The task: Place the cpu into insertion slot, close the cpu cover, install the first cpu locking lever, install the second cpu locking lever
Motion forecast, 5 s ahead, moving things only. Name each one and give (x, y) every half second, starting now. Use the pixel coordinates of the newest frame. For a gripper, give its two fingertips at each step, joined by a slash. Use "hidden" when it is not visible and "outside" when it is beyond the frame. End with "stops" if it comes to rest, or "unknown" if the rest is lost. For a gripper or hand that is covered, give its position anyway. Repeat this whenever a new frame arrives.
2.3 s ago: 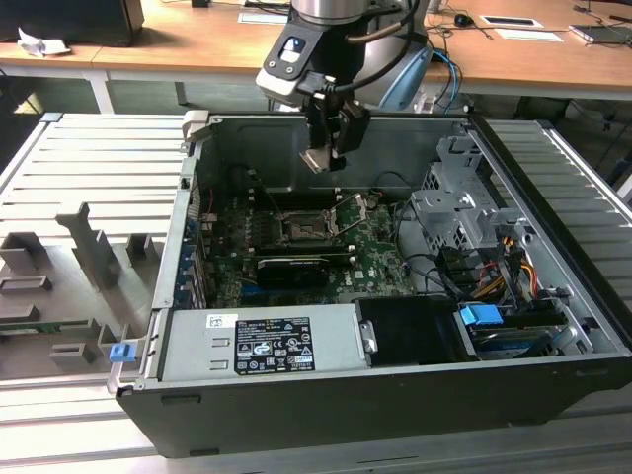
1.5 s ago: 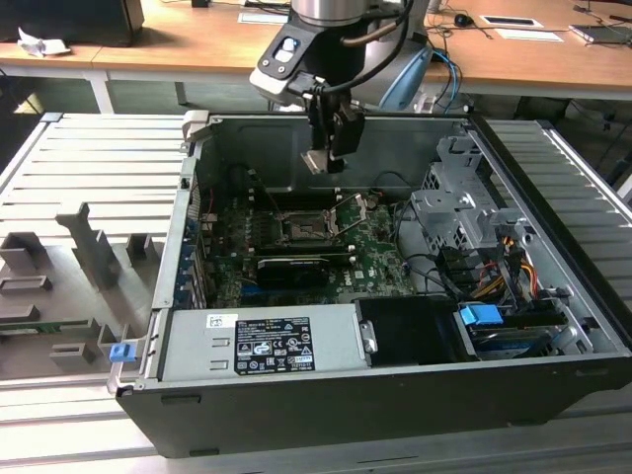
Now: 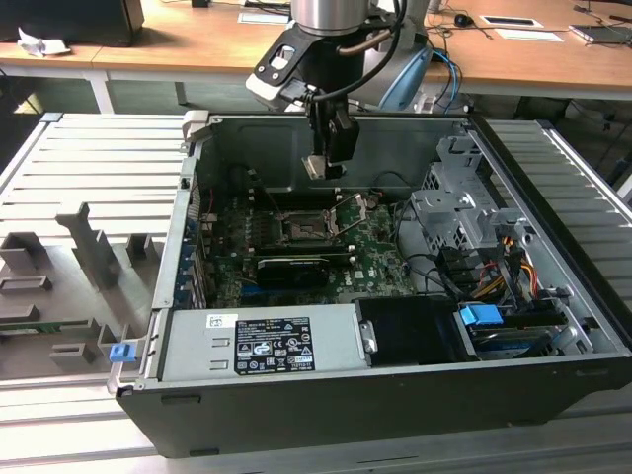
silver cpu chip: (322, 167) (321, 169) (321, 172) (320, 173) (320, 175) (320, 176) (320, 177) (319, 178) stops
gripper: (331, 183)/(322, 162) (331, 184)/(321, 164) (330, 187)/(320, 166) (330, 189)/(320, 169) (329, 191)/(320, 170) (329, 192)/(320, 171) (329, 194)/(320, 173) stops

